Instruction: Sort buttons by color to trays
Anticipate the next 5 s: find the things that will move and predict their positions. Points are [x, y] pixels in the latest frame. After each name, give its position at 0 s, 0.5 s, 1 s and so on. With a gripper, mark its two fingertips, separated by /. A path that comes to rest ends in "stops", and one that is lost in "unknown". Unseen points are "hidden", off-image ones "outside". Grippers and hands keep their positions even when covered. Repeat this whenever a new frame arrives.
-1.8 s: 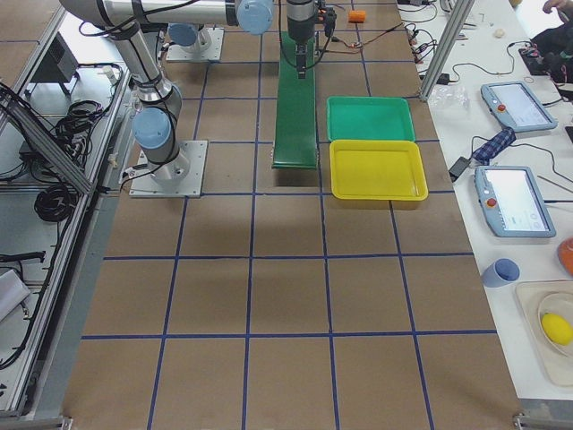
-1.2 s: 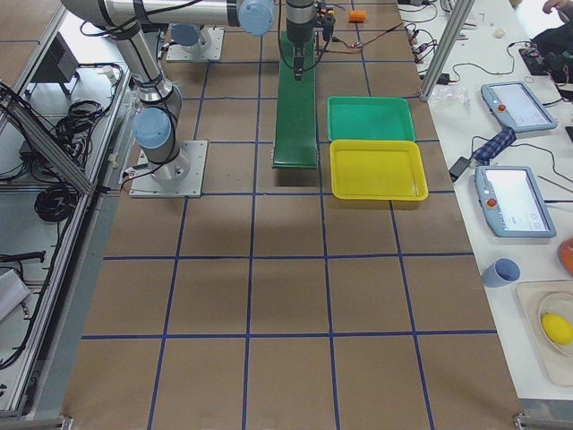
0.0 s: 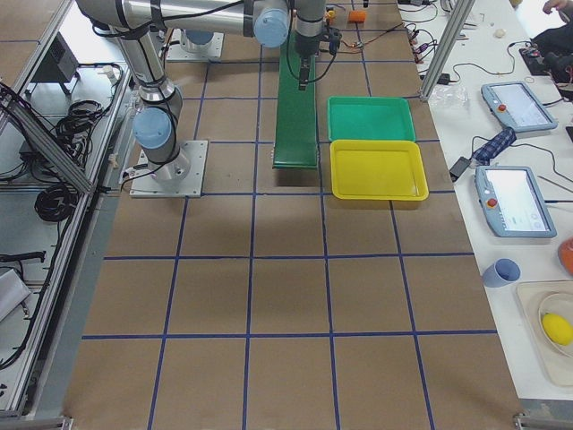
plain orange cylinder: [357, 16] [357, 16] [354, 14] [346, 9] hidden hidden hidden [295, 45] [295, 48] [295, 51] hidden
robot's left gripper: outside/[364, 6] [358, 10]/[358, 19] [353, 15]/[354, 19] [345, 9]/[342, 12] [315, 15]/[307, 16] [300, 31]/[290, 31] [297, 39]/[287, 39] [304, 37]/[287, 37] [317, 16]/[298, 18] outside/[317, 3] [344, 5]/[330, 9]

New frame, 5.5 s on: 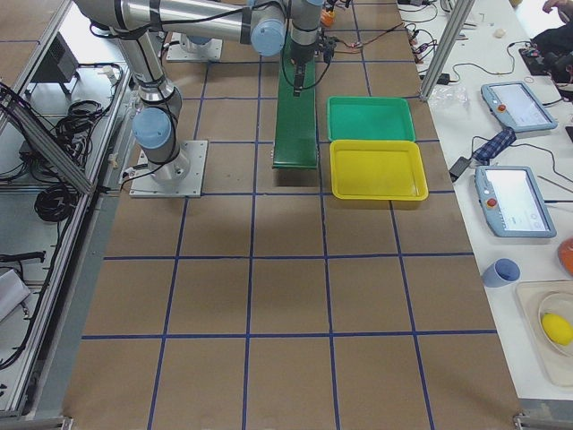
plain orange cylinder: hidden hidden [295, 60] [295, 63] [295, 65] [295, 67] [295, 70] [295, 72] [295, 74] [295, 77] [295, 80]
robot's left gripper: [345, 8]/[331, 11] [344, 9]/[330, 13] [340, 12]/[327, 15] [331, 18]/[318, 19] [325, 21]/[316, 22] [325, 16]/[318, 16] [319, 14]/[310, 15] [315, 16]/[305, 17] [314, 23]/[304, 23] [314, 28]/[303, 28] [313, 30]/[303, 30]

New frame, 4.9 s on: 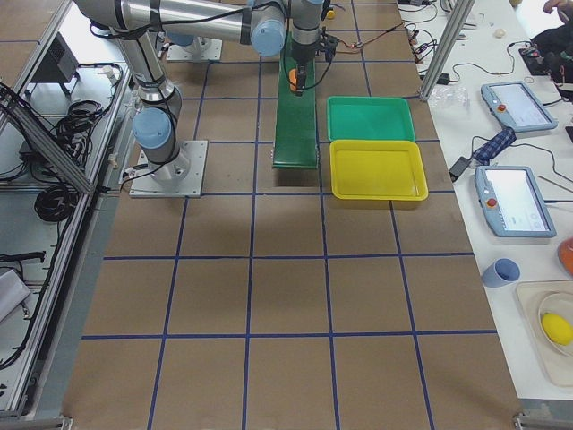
plain orange cylinder: [295, 80] [295, 83] [295, 86] [295, 89] [295, 92] [295, 95] [295, 98] [295, 101] [295, 104] [295, 107] [295, 111]
robot's left gripper: [313, 30]/[303, 30] [313, 32]/[303, 32] [313, 32]/[303, 32] [313, 32]/[303, 32] [307, 35]/[297, 35] [305, 44]/[295, 44] [308, 45]/[293, 46] [312, 22]/[294, 24] outside/[296, 3] outside/[303, 2] outside/[318, 1]

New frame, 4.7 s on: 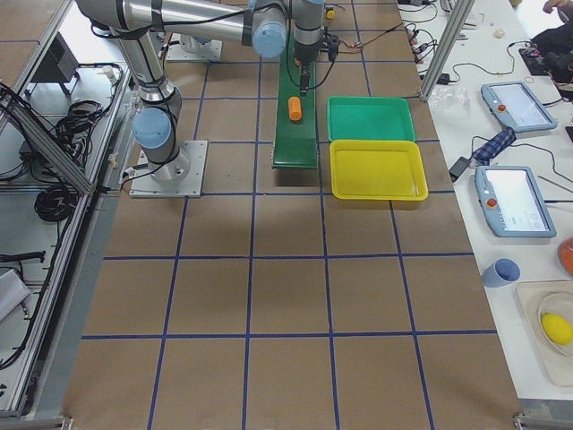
plain orange cylinder: [295, 108] [295, 112] [295, 115] [295, 118] [294, 121] [294, 125] [294, 129] [294, 132] [294, 135] [294, 139] [294, 142]
orange cylinder with white print: [298, 57] [298, 60] [298, 62] [298, 64] [298, 66] [298, 69] [298, 71] [298, 74] [298, 76] [298, 78] [298, 81]
yellow push button: [330, 13] [330, 13] [330, 13] [330, 13] [330, 13] [330, 13] hidden hidden hidden [295, 42] hidden
robot's left gripper: outside/[309, 1] outside/[321, 2] [340, 2]/[325, 5] [337, 7]/[323, 9] [333, 9]/[322, 11] [331, 8]/[324, 9] [328, 6]/[321, 6] [312, 20]/[304, 20] [304, 32]/[296, 32] [308, 27]/[291, 28] [319, 1]/[302, 3]
robot's right gripper: [304, 77]/[304, 96] [303, 77]/[303, 96] [304, 77]/[303, 95] [305, 77]/[304, 95] [304, 78]/[303, 96] [305, 78]/[304, 96] [305, 77]/[304, 95] [305, 77]/[304, 95] [305, 77]/[304, 95] [306, 78]/[304, 96] [320, 81]/[315, 99]

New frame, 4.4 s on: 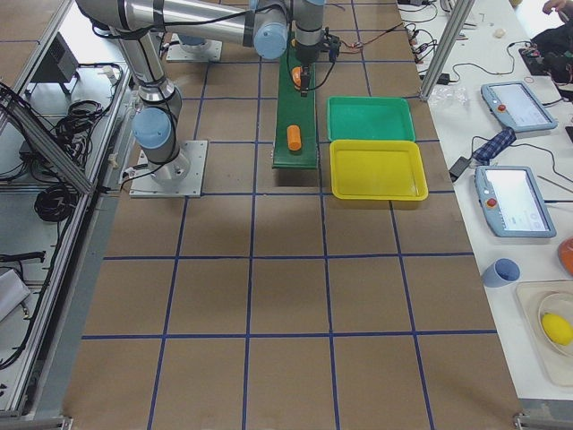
plain orange cylinder: [294, 138] [294, 141] [294, 144] [294, 148] [294, 151] [293, 154] [294, 161] [298, 182] [301, 190] [303, 195] [304, 199]
orange cylinder with white print: [298, 78] [298, 81] [298, 83] [298, 86] [298, 89] [298, 91] [298, 94] [298, 96] [298, 99] [298, 102] [298, 105]
yellow push button: [295, 42] hidden hidden hidden [295, 52] hidden hidden [295, 59] [295, 61] stops
robot's left gripper: [306, 30]/[291, 31] [317, 3]/[300, 5] [327, 5]/[310, 6] [324, 14]/[308, 14] [315, 16]/[299, 16] [314, 18]/[299, 18] [313, 20]/[304, 20] [315, 17]/[305, 17] [311, 24]/[301, 25] [300, 38]/[292, 40] [300, 38]/[291, 41]
robot's right gripper: [306, 78]/[304, 96] [313, 80]/[310, 98] [335, 83]/[324, 100] [336, 83]/[323, 100] [330, 79]/[311, 92] [323, 72]/[300, 80] [318, 70]/[295, 76] [313, 70]/[290, 75] stops

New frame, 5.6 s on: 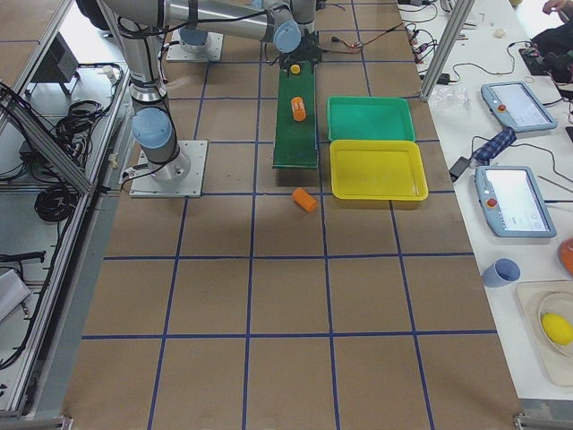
orange cylinder with white print: [298, 108] [298, 112] [298, 115] [298, 118] [298, 121] [298, 125] [297, 128] [297, 132] [297, 135] [297, 139] [297, 142]
yellow push button: [295, 68] [295, 71] [295, 74] [295, 77] [295, 79] [295, 82] [295, 85] [295, 87] [295, 90] [295, 93] [295, 96]
robot's left gripper: [315, 11]/[303, 16] [315, 0]/[307, 6] [312, 3]/[306, 9] [309, 6]/[305, 13] [303, 11]/[301, 17] [302, 9]/[301, 13] [305, 12]/[306, 16] [297, 28]/[298, 33] [297, 35]/[298, 40] [306, 16]/[308, 25] outside/[323, 1]
robot's right gripper: [311, 73]/[288, 77] [313, 76]/[290, 79] [315, 77]/[293, 80] [316, 78]/[294, 81] [317, 81]/[294, 83] [315, 84]/[292, 85] [312, 86]/[290, 86] [311, 87]/[289, 88] [308, 86]/[286, 87] [306, 89]/[285, 90] [306, 91]/[284, 91]

